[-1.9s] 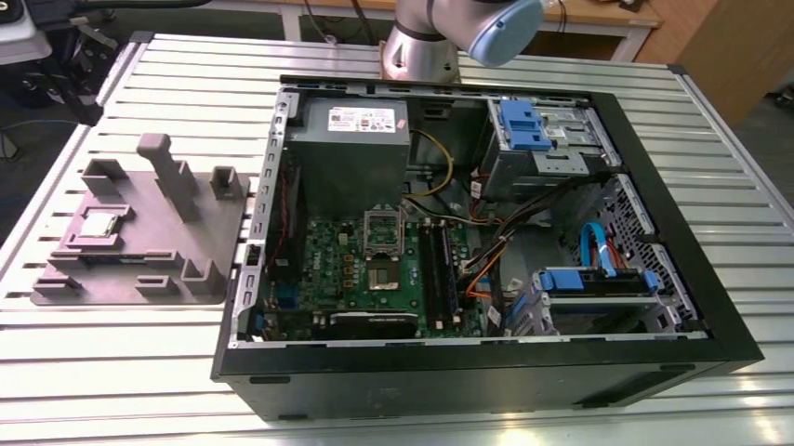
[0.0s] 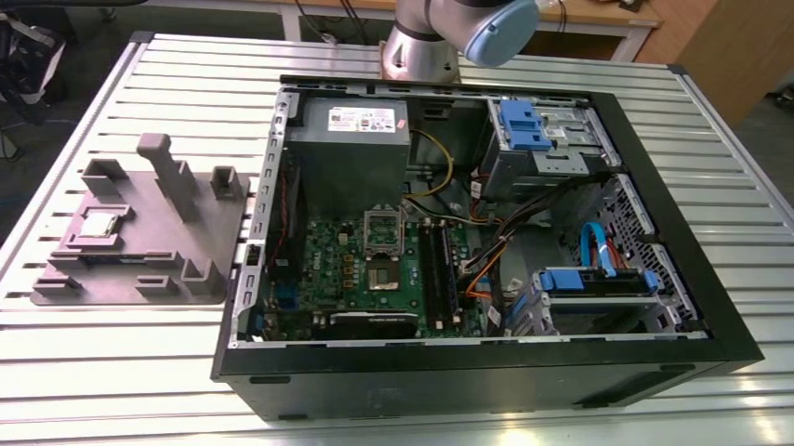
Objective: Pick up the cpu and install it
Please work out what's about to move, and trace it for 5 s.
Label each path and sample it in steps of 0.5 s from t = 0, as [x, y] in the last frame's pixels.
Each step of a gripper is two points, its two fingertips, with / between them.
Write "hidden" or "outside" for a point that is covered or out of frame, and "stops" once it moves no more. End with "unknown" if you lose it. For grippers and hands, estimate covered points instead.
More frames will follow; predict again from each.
gripper: [49, 132]/[48, 132] [47, 132]/[47, 132] [47, 132]/[47, 132] [47, 132]/[46, 132] [46, 132]/[46, 132] [49, 132]/[43, 132] [59, 133]/[33, 131] [66, 132]/[23, 130] [71, 131]/[15, 128] [71, 132]/[14, 130] [69, 135]/[11, 133]

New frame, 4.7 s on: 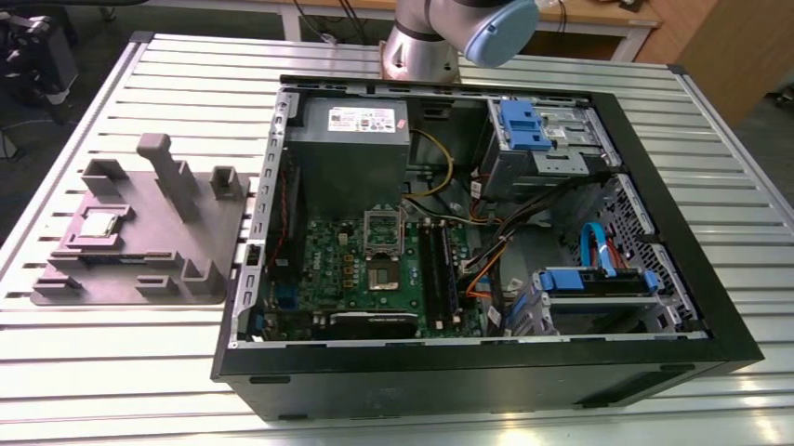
gripper: [71, 132]/[13, 130] [68, 137]/[10, 136] [66, 142]/[9, 141] [66, 143]/[9, 142] [65, 144]/[8, 142] [66, 145]/[9, 144] [66, 145]/[9, 144] [67, 146]/[10, 145] stops

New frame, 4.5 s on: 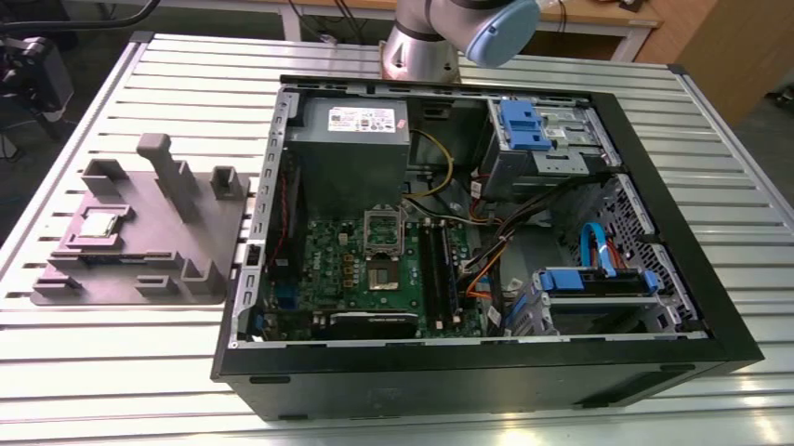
gripper: [68, 148]/[11, 147] [70, 150]/[13, 149] [72, 153]/[15, 152] [73, 154]/[16, 153] [75, 156]/[19, 156] [75, 157]/[19, 157] stops

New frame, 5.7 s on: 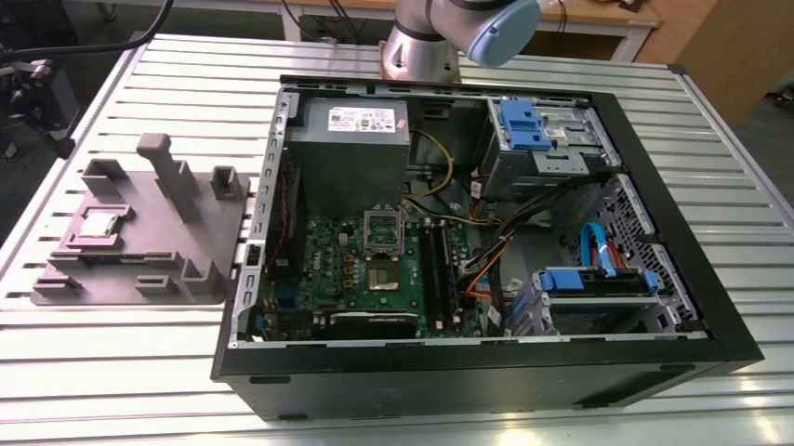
gripper: [73, 164]/[17, 164] [73, 165]/[16, 165] [72, 167]/[16, 166] [71, 168]/[15, 167] [71, 169]/[14, 168] [73, 173]/[17, 173] [73, 174]/[17, 174] [75, 177]/[20, 177] [78, 180]/[23, 180] stops

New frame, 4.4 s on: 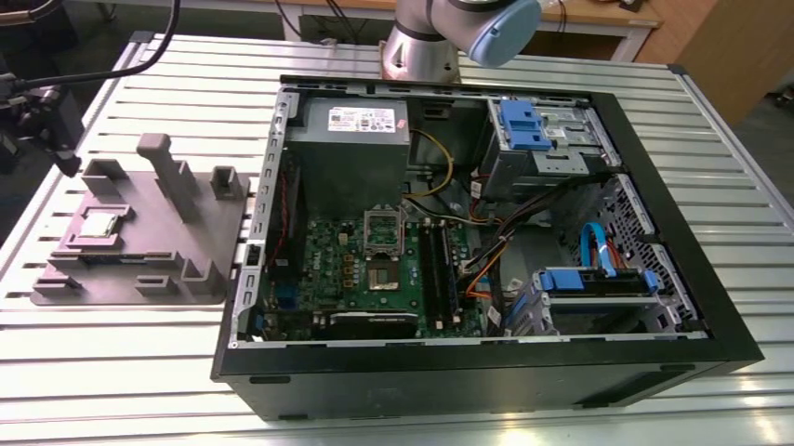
gripper: [80, 182]/[25, 182] [81, 184]/[27, 184] [83, 187]/[29, 187] [87, 192]/[33, 192] [90, 194]/[37, 194] [92, 194]/[40, 194] [93, 195]/[41, 195] [94, 195]/[42, 195] [95, 197]/[43, 197] [97, 199]/[46, 200] [100, 202]/[49, 202]

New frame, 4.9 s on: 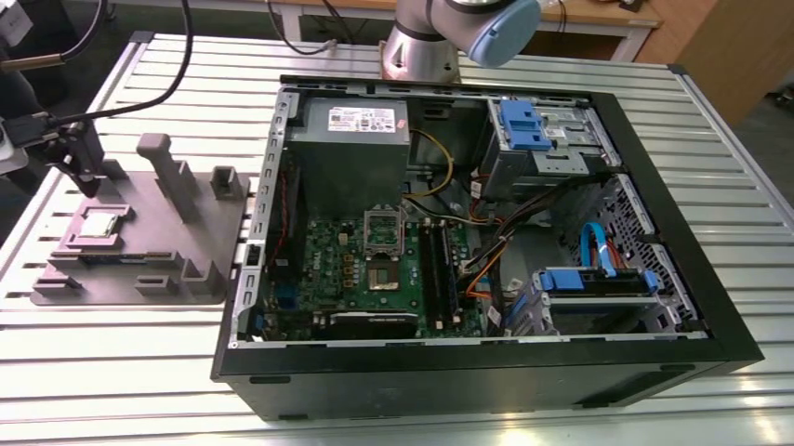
gripper: [99, 202]/[48, 202] [101, 203]/[50, 204] [103, 205]/[52, 206] [104, 207]/[54, 207] [104, 208]/[55, 208] [104, 208]/[55, 208] [105, 208]/[55, 208] [104, 209]/[54, 209] [107, 213]/[58, 213] [111, 216]/[62, 217] [115, 218]/[67, 219]

